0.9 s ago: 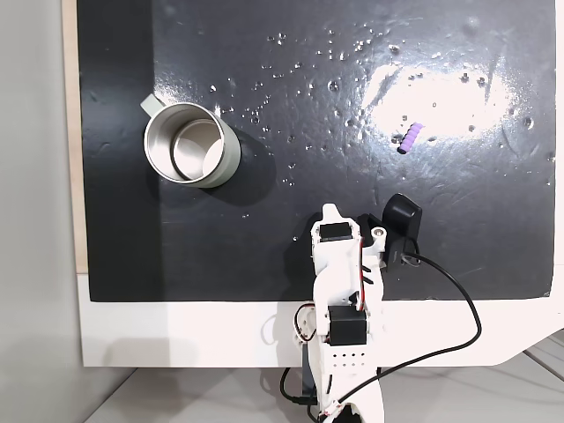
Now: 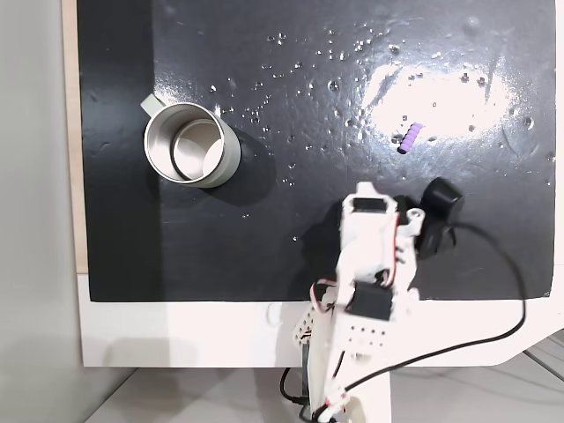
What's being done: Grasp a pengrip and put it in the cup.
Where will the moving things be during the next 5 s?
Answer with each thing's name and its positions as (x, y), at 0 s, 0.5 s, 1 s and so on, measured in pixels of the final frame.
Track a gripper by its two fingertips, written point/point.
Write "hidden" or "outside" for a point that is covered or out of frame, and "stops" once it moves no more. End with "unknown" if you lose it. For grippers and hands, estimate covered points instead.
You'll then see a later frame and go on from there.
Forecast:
gripper: (371, 185)/(371, 185) (396, 140)/(396, 140) (418, 125)/(417, 124) (428, 130)/(417, 116) (421, 149)/(395, 132) (417, 149)/(410, 145) (400, 157)/(399, 156) (306, 169)/(305, 169) (210, 154)/(208, 153) (177, 152)/(176, 151) (179, 158)/(143, 135)

